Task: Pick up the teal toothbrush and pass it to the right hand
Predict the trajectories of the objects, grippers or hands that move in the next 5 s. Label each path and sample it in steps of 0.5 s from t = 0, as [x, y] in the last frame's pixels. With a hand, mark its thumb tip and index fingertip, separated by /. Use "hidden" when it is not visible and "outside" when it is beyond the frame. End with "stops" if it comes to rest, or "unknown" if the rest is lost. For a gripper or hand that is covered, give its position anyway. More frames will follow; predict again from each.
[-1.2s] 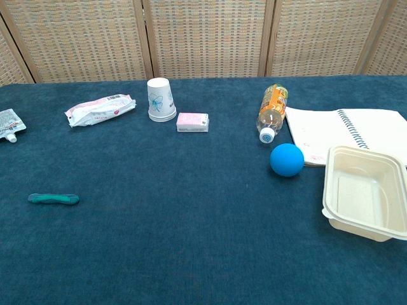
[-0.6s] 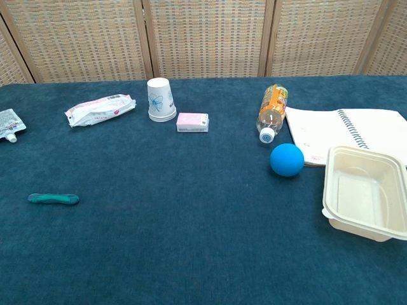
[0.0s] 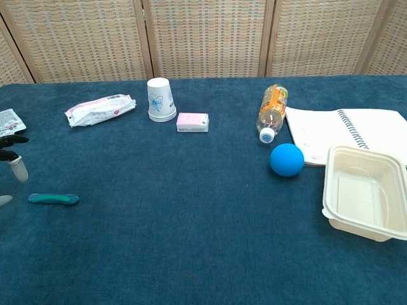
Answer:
teal putty strip: [53, 199] [53, 199] [54, 199] [54, 199] [54, 199] [52, 192] [71, 164] [160, 107] [241, 73] [275, 76] [285, 73]
left robot hand: [11, 198]/[24, 181] [24, 200]/[34, 186] [33, 204]/[41, 190] [41, 204]/[47, 192] [43, 204]/[47, 194] [42, 198]/[43, 188] [62, 173]/[62, 163] [152, 125]/[150, 115] [232, 98]/[228, 88] [264, 102]/[259, 93] [274, 99]/[269, 91]
right robot hand: outside outside outside outside outside outside outside outside [380, 72]/[350, 41] [326, 68]/[299, 41] [301, 67]/[281, 49]

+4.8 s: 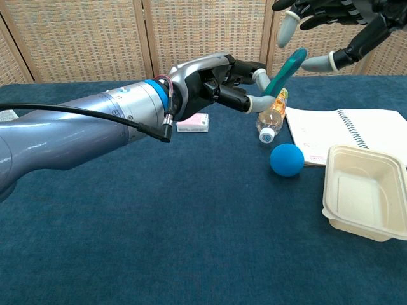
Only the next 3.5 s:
teal putty strip: [285, 73] [285, 72] [286, 71] [286, 74] [287, 70] [288, 70] [286, 67] [332, 72]
left robot hand: [273, 100]/[268, 91] [275, 98]/[269, 90] [276, 97]/[269, 90] [277, 102]/[270, 93] [276, 97]/[269, 90] [266, 95]/[261, 87] [225, 86]/[221, 80] [160, 81]/[157, 76]
right robot hand: [303, 65]/[281, 46] [300, 69]/[282, 52] [296, 70]/[284, 59] [295, 69]/[284, 63] [298, 64]/[286, 63] [305, 62]/[292, 60] [324, 59]/[311, 58] [356, 46]/[339, 54]

